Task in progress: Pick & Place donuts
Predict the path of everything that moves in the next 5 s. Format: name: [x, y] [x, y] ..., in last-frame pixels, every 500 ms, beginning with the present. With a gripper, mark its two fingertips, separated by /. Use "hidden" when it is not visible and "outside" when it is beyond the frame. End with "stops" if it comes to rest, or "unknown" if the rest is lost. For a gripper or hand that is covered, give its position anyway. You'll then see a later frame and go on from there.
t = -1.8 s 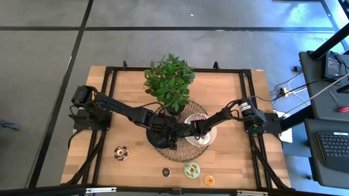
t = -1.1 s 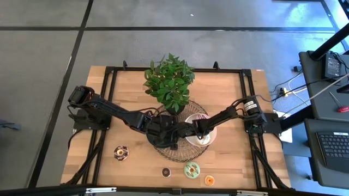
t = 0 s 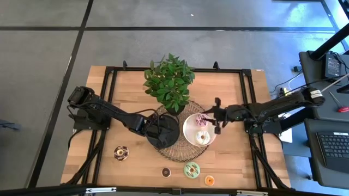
chocolate donut with white drizzle: [121, 153] [121, 153] [121, 153] [121, 153] hidden hidden hidden hidden hidden [157, 139] [166, 133]
robot's left gripper: [164, 128]/[167, 135] [171, 132]/[172, 139] [150, 141]/[151, 147] [129, 149]/[131, 153] [128, 150]/[130, 154] [128, 149]/[131, 156] [115, 146]/[120, 151] [114, 146]/[118, 150] [117, 148]/[119, 150] [138, 143]/[139, 143] [162, 130]/[162, 130]
robot's right gripper: [201, 118]/[202, 113] [207, 115]/[208, 111] [208, 118]/[209, 114] [208, 119]/[209, 114] [208, 119]/[209, 114] [208, 117]/[209, 113] [208, 118]/[209, 113] [207, 118]/[209, 113] [207, 118]/[209, 113] [204, 115]/[205, 111] [193, 129]/[194, 124]

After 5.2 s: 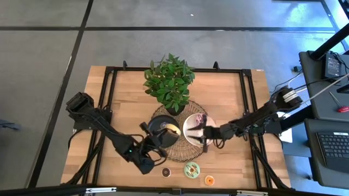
chocolate donut with white drizzle: [172, 130] [173, 128] [173, 128] [174, 128] [174, 128] [177, 126] [183, 124] [189, 129] [190, 130] [189, 128] [190, 126]
robot's left gripper: [167, 128]/[167, 128] [168, 126]/[168, 126] [168, 126]/[168, 126] [169, 126]/[169, 126] [169, 126]/[169, 127] [168, 129]/[170, 133] stops
robot's right gripper: [187, 136]/[187, 131] [179, 143]/[179, 132] [178, 135]/[180, 125] [178, 134]/[179, 128] [179, 132]/[179, 130] [180, 131]/[180, 129] [191, 131]/[191, 129] [195, 132]/[196, 131] [194, 132]/[195, 131] [193, 129]/[194, 128] [193, 128]/[194, 127]

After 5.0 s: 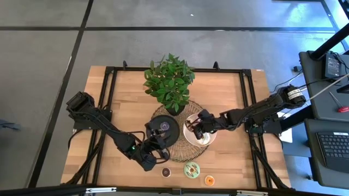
robot's left gripper: [170, 129]/[172, 134] [171, 131]/[173, 135] [171, 131]/[173, 135] [171, 131]/[173, 135] [171, 132]/[173, 137] [171, 132]/[173, 137] [171, 133]/[173, 138] [171, 134]/[173, 139] [172, 134]/[173, 139] [172, 133]/[174, 138] [172, 137]/[174, 142]
robot's right gripper: [193, 128]/[194, 127] [190, 130]/[191, 129] [191, 133]/[192, 132] [191, 135]/[192, 134] [191, 135]/[192, 134] [191, 135]/[192, 134] [191, 135]/[194, 132] [196, 132]/[199, 130] [196, 154]/[196, 149] [192, 167]/[191, 162] [191, 169]/[190, 164]

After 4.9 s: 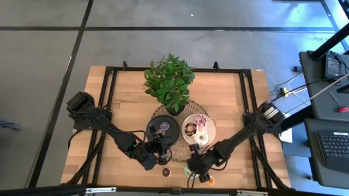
green frosted donut: [192, 170] [197, 159] [202, 149] [207, 137] [209, 130] stops
robot's left gripper: [172, 137]/[174, 142] [172, 137]/[174, 142] [172, 137]/[174, 142] [173, 136]/[174, 141] [173, 134]/[175, 139] [173, 135]/[174, 139] [173, 135]/[174, 139] [173, 135]/[174, 139] [174, 138]/[174, 143] [170, 163]/[170, 167] [168, 169]/[167, 173]
robot's right gripper: [191, 169]/[189, 164] [191, 167]/[190, 164] [198, 152]/[198, 151] [208, 130]/[208, 130] [210, 126]/[210, 126] [210, 127]/[210, 126] [210, 127]/[210, 126] [209, 128]/[210, 124] stops

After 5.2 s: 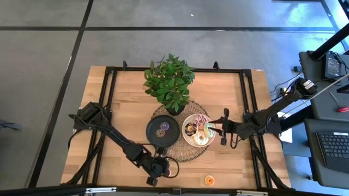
small dark brown donut: [166, 173] [166, 173] [167, 168] [172, 149] hidden hidden hidden hidden hidden hidden hidden
robot's left gripper: [168, 169]/[167, 173] [167, 169]/[166, 172] [167, 170]/[167, 171] [172, 142]/[172, 143] [169, 134]/[170, 134] [169, 132]/[170, 132] stops

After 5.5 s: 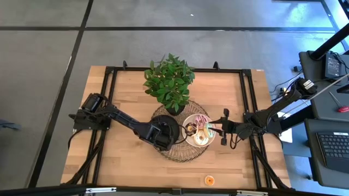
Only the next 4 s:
small orange donut: [209, 180] [209, 180] [209, 180] [209, 180] [209, 180] [209, 180] [209, 180] [209, 180] [201, 174]
robot's left gripper: [167, 129]/[168, 133] [167, 128]/[168, 133] [180, 158]/[179, 164] [186, 167]/[184, 173] stops
robot's right gripper: [208, 128]/[209, 123] [208, 129]/[209, 125] [209, 142]/[208, 137] [211, 160]/[208, 156] [210, 178]/[209, 174] [210, 180]/[209, 175] [210, 180]/[209, 175] [209, 180]/[208, 177] [201, 172]/[200, 172]

